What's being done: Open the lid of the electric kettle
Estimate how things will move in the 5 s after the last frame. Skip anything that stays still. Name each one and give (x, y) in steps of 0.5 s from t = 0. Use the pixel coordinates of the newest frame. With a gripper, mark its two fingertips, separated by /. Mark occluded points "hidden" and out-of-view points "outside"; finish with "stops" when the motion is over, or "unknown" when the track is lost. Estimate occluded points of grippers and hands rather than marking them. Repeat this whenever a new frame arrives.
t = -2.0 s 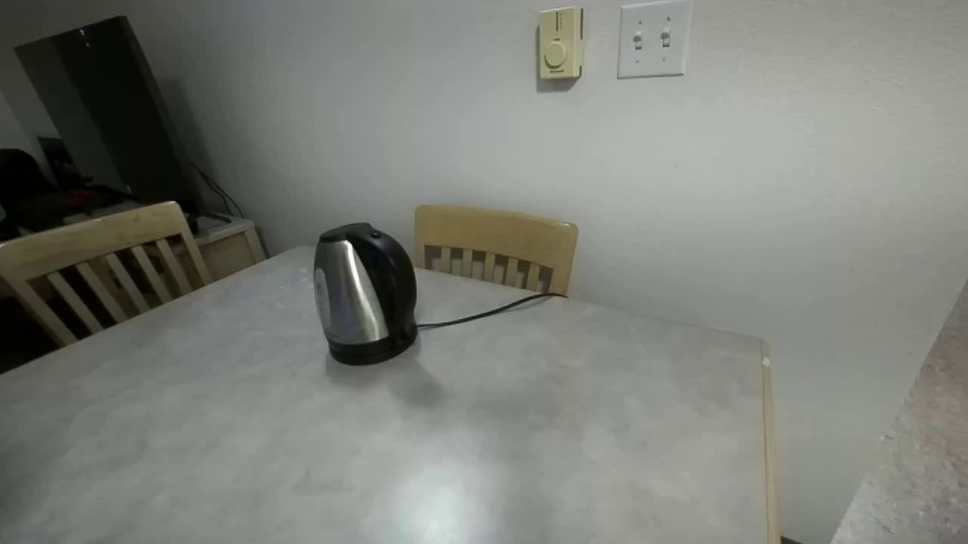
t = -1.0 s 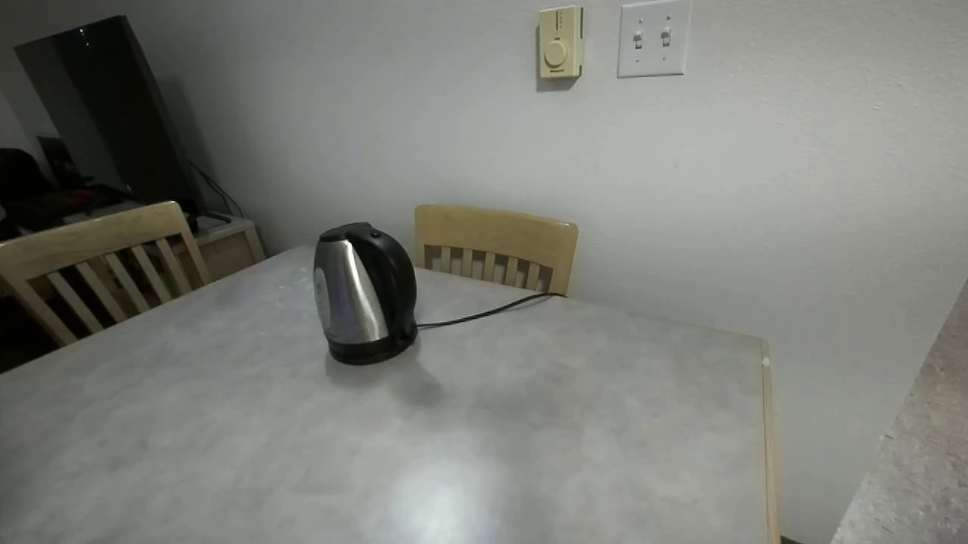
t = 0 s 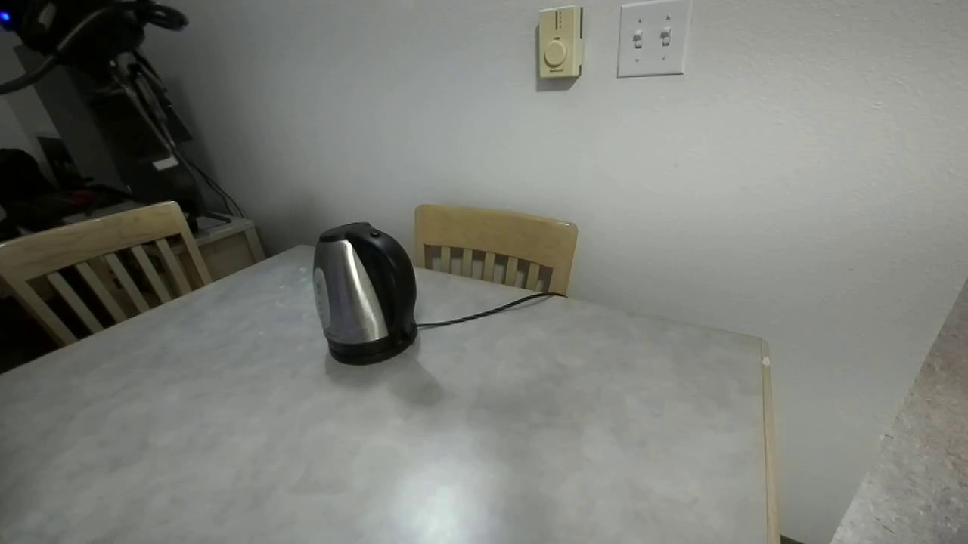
gripper: (188, 180)/(182, 141) (191, 180)/(187, 141) (134, 200)/(154, 172) (217, 178)/(222, 168) (300, 196)/(279, 182) (313, 201)/(288, 180) (339, 203)/(314, 190) (377, 194)/(353, 190) (394, 206)/(386, 205) (382, 218)/(381, 217) (360, 216)/(360, 216)

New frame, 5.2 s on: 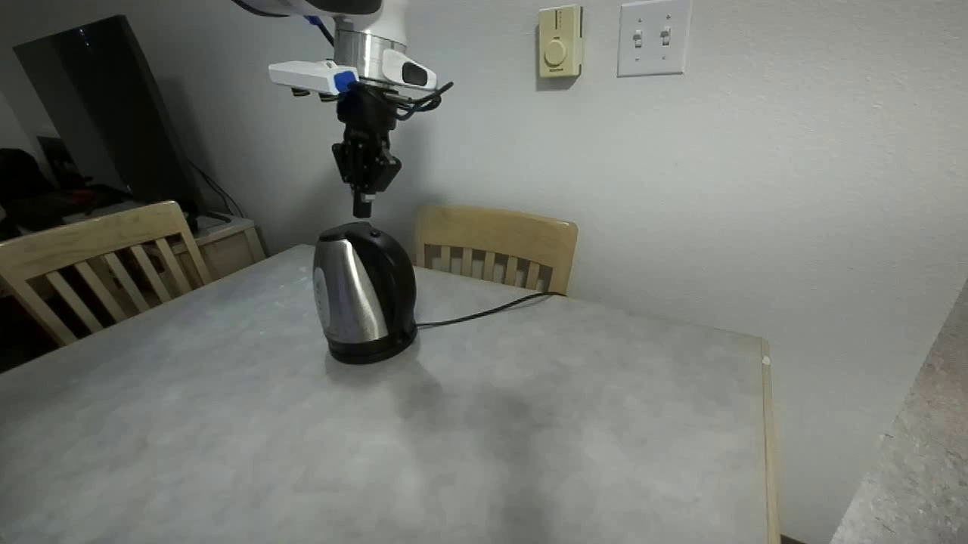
black kettle lid: (342, 231) (342, 231) (342, 231) (342, 231) (342, 231) (341, 215) stops
gripper: (363, 219)/(363, 219) (359, 251)/(359, 251) (350, 266)/(350, 266) (355, 233)/(354, 233) (379, 198)/(379, 198) (383, 236)/(383, 236) (381, 238)/(381, 238) (382, 217)/(382, 217) (387, 176)/(386, 176) (406, 164)/(397, 166) (428, 137)/(393, 151)

